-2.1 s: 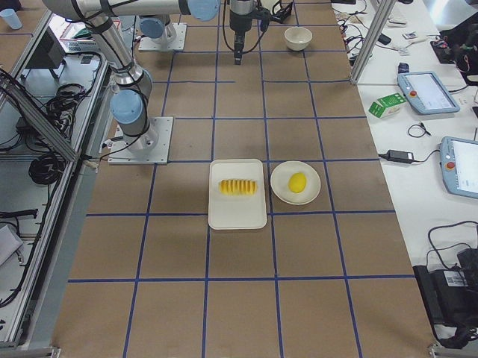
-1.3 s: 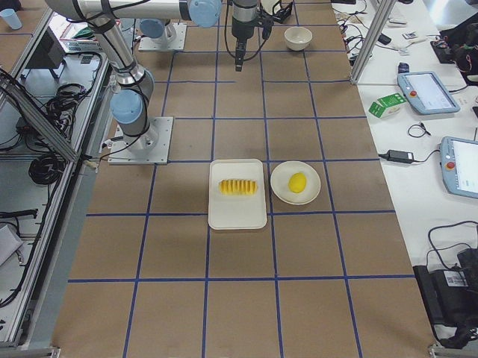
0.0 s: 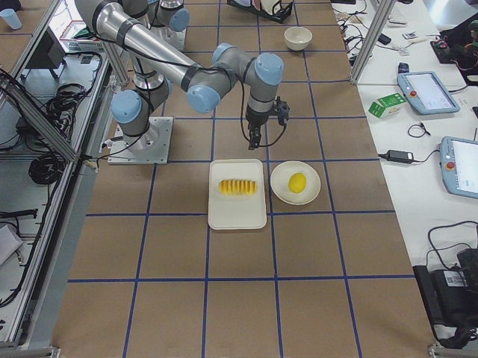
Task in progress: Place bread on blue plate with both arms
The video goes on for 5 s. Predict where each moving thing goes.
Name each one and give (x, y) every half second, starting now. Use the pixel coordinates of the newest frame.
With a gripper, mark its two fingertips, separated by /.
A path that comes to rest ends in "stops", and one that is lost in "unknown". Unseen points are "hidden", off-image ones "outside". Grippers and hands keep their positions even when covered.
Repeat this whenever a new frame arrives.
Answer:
yellow ridged bread: (238, 186) (238, 186) (238, 186) (238, 186) (238, 186) (237, 186) (237, 186) (241, 168) (245, 147) (249, 127) (251, 108)
robot's right gripper: (251, 129)/(251, 148) (257, 159)/(259, 179) (256, 169)/(258, 189) (250, 172)/(251, 191) (246, 174)/(246, 193) (245, 176)/(244, 195) (243, 183)/(242, 191) (242, 175)/(242, 178) (251, 146)/(251, 148) (257, 124)/(257, 126) (257, 107)/(257, 109)

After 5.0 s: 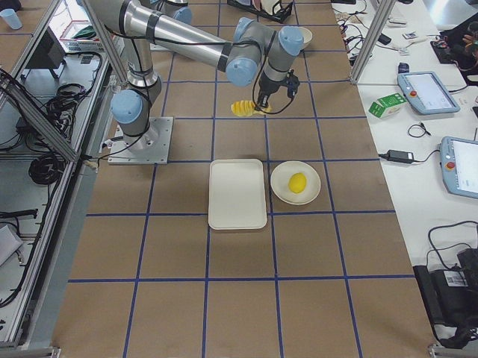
yellow ridged bread: (251, 108) (250, 107) (249, 106) (249, 106) (249, 105) (249, 98) (249, 90) (249, 83) (249, 77) (250, 75) (253, 75)
robot's left gripper: outside outside outside outside outside outside outside (252, 22)/(252, 22) (256, 53)/(256, 53) (253, 62)/(253, 63) (262, 38)/(266, 44)
robot's right gripper: (257, 107)/(257, 109) (256, 105)/(256, 107) (256, 106)/(256, 107) (256, 106)/(256, 108) (256, 105)/(256, 107) (256, 99)/(255, 101) (256, 88)/(256, 90) (256, 82)/(256, 84) (255, 77)/(255, 78) (257, 71)/(256, 73) (261, 69)/(261, 71)

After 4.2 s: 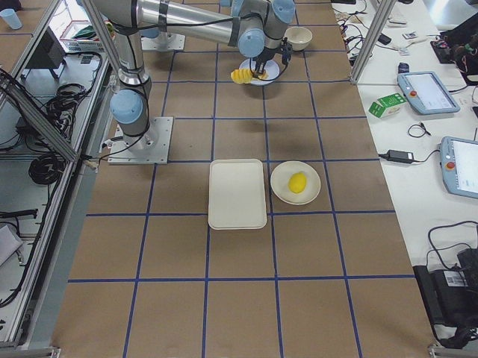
robot's left gripper: (255, 59)/(255, 59) (255, 58)/(256, 61) (264, 26)/(268, 32) outside outside outside stops
robot's right gripper: (255, 75)/(255, 76) (258, 69)/(258, 71) (262, 70)/(262, 72) (262, 71)/(262, 73) (259, 71)/(259, 75) (259, 65)/(259, 78) (263, 63)/(262, 76) (267, 61)/(264, 75) (266, 59)/(261, 74) (265, 58)/(260, 73) (262, 57)/(257, 72)

